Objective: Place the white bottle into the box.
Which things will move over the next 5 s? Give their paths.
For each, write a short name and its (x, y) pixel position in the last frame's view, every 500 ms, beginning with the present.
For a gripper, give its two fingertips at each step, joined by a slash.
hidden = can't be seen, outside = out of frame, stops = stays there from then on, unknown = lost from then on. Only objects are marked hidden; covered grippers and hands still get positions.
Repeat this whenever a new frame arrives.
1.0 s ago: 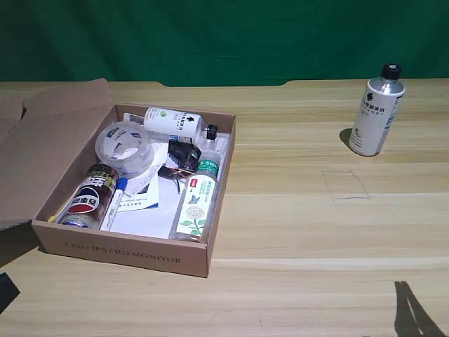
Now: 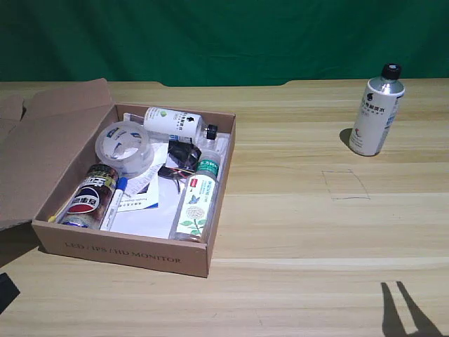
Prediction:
white bottle with black cap: (376, 112) (376, 112) (376, 112) (376, 112) (376, 112) (378, 112) (379, 111) (388, 108) (298, 45) (146, 104) (130, 173)
gripper: outside outside (410, 118)/outside (377, 97)/(416, 97) (370, 93)/(406, 93) (365, 103)/(398, 103) (360, 118)/(392, 118) (368, 123)/(396, 123) (284, 67)/(311, 64) (121, 143)/(150, 129) (109, 193)/(137, 178)

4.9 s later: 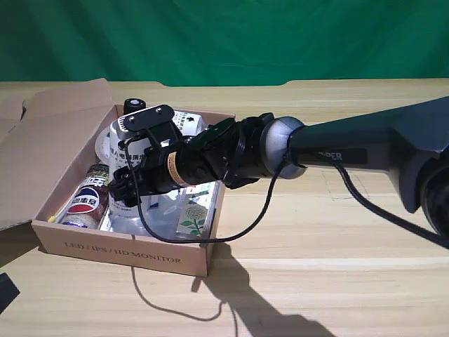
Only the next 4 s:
white bottle with black cap: (132, 171) (125, 180) (117, 188) stops
gripper: (113, 189)/(141, 174) (98, 181)/(135, 164) outside outside outside outside outside outside outside

